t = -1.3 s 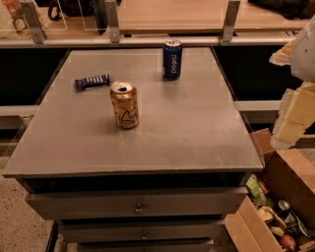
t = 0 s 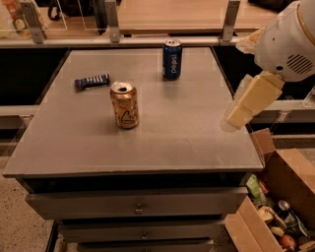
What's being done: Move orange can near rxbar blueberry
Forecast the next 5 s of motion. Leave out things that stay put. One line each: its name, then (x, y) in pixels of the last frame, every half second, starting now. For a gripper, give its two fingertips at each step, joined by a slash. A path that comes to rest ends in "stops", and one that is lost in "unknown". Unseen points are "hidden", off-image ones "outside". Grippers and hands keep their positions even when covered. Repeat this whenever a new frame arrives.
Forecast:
orange can: (125, 105) (125, 105) (125, 105) (125, 105) (125, 105) (125, 105) (125, 105) (125, 105) (125, 105) (122, 98) (120, 91)
white robot gripper: (227, 128)/(238, 46) (186, 119)/(203, 40) (155, 119)/(178, 50) (136, 124)/(163, 65) (130, 127)/(159, 72) (125, 130)/(155, 78) (122, 134)/(154, 86) (118, 129)/(149, 90) (116, 116)/(131, 95) (114, 108)/(128, 89) (111, 99)/(126, 82)

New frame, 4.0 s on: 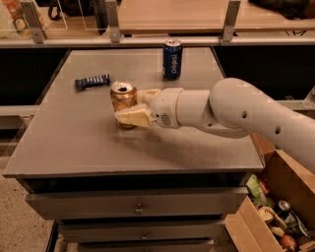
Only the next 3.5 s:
orange can: (125, 105) (122, 98) (120, 91) (117, 84) (114, 80) (114, 78) (113, 75) (114, 74)
white robot gripper: (116, 116)/(131, 95) (114, 108)/(128, 89) (111, 99)/(126, 82) (109, 92)/(123, 76) (106, 88)/(120, 73) (106, 84)/(119, 70) (106, 81)/(119, 67) (107, 79)/(120, 66)

